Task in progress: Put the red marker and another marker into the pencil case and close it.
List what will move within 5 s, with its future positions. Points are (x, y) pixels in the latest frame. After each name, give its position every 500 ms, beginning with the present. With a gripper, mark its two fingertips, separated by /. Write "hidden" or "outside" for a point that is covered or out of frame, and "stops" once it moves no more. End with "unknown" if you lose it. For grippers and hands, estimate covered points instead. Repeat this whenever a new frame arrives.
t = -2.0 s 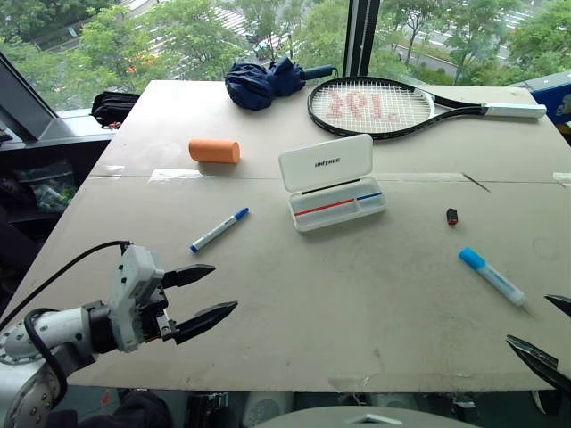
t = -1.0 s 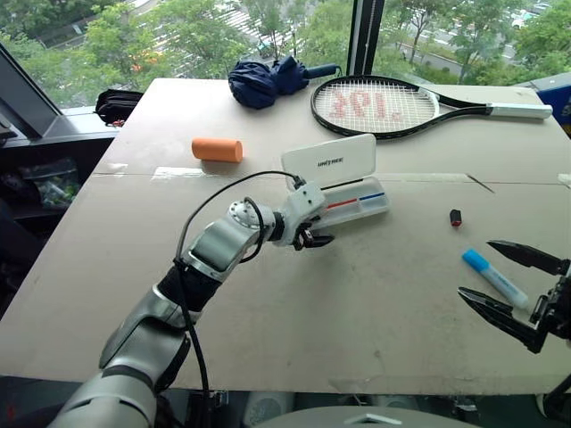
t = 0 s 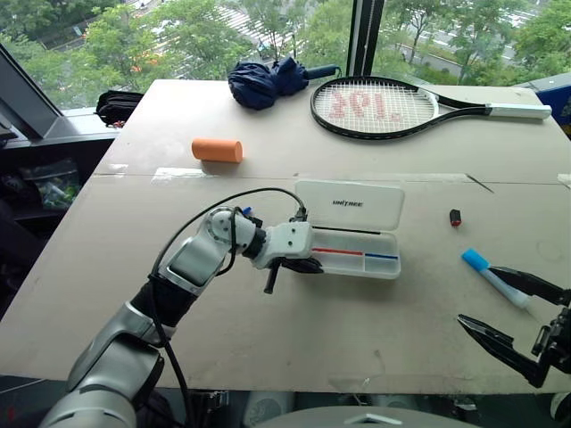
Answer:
thin white marker with dark blue cap: (219, 230) hidden (219, 230) (219, 230) (244, 234) (317, 232) (346, 234) stops
thick marker with light blue cap: (492, 277) (492, 277) (492, 277) (492, 277) (492, 277) (492, 277) (492, 277) (496, 278) (503, 278) (385, 243) (353, 249)
left gripper: (321, 264)/(324, 271) (332, 248)/(335, 278) (258, 220)/(274, 244) (219, 219)/(231, 236) (244, 227)/(249, 235) (316, 227)/(320, 235) (340, 223)/(340, 245) (324, 230)/(325, 274) (321, 261)/(327, 320) (276, 249)/(288, 304) (252, 261)/(259, 303)
right gripper: (488, 268)/(457, 316) (489, 269)/(459, 317) (466, 257)/(443, 309) (452, 262)/(431, 314) (459, 269)/(434, 318) (483, 280)/(451, 327) (502, 279)/(466, 319) (508, 269)/(479, 292) (497, 266)/(486, 275) (372, 230)/(367, 247) (343, 237)/(339, 255)

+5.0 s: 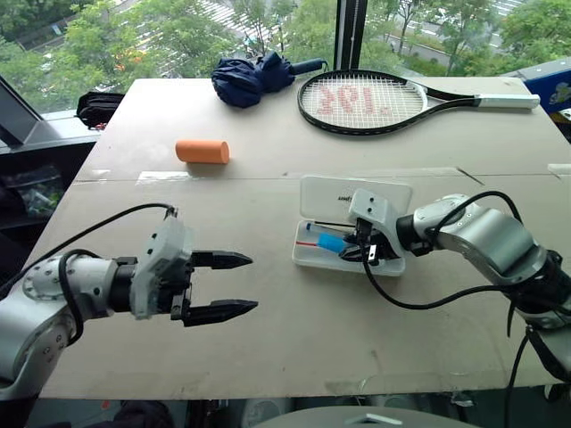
thick marker with light blue cap: (353, 249) (338, 252) stops
small black and red piece: hidden hidden hidden (449, 214) (449, 214) (451, 215) (395, 243) (384, 259) stops
left gripper: (252, 261)/(259, 303) (236, 288)/(239, 334) (244, 285)/(249, 332) (267, 271)/(275, 317) (301, 248)/(313, 293) (314, 244)/(330, 293) (289, 257)/(301, 302) (282, 264)/(293, 312) stops
right gripper: (343, 237)/(339, 255) (329, 240)/(325, 258) (368, 229)/(357, 250) (438, 212)/(413, 235) (447, 207)/(425, 211) (451, 210)/(442, 217) (389, 236)/(385, 248) (377, 253)/(376, 265) (370, 247)/(370, 276) (408, 212)/(405, 218) (410, 182)/(411, 187)

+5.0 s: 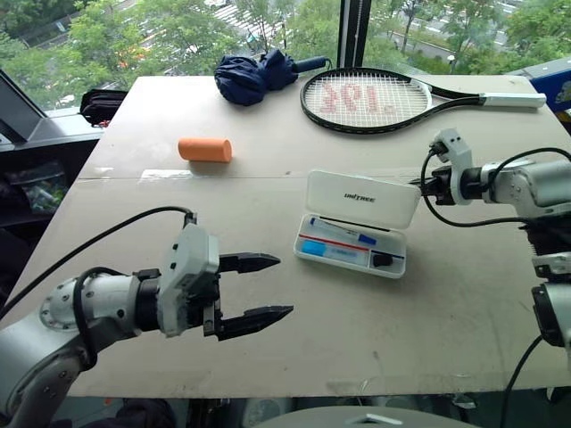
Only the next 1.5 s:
white pencil case: (356, 225) (352, 243) stops
left gripper: (280, 260)/(294, 308) (274, 265)/(289, 310) (266, 268)/(281, 312) (249, 279)/(265, 317)
right gripper: (410, 182)/(411, 187) (376, 221)/(374, 226) (382, 246)/(378, 259) (456, 262)/(435, 299)

